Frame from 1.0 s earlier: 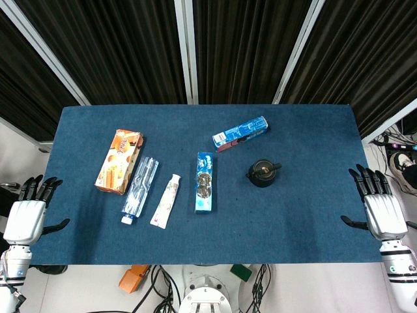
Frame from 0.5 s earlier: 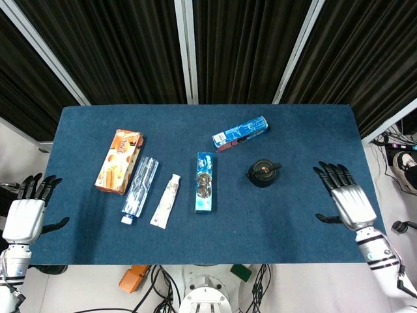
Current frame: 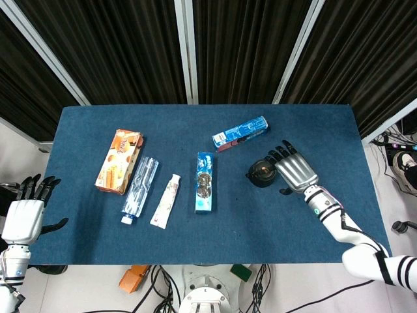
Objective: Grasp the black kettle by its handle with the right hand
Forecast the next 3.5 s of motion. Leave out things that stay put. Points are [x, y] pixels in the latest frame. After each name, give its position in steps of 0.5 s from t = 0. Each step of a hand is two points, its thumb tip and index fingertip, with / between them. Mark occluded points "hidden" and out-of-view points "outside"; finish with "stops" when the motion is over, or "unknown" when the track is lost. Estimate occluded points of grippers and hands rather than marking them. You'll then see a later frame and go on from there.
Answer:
right robot hand: [280, 191]/[265, 158] [273, 187]/[261, 160] [271, 190]/[260, 165] [271, 196]/[259, 171] [266, 192]/[258, 171] [263, 183]/[259, 168] [271, 177]/[267, 165] [272, 183]/[268, 171]

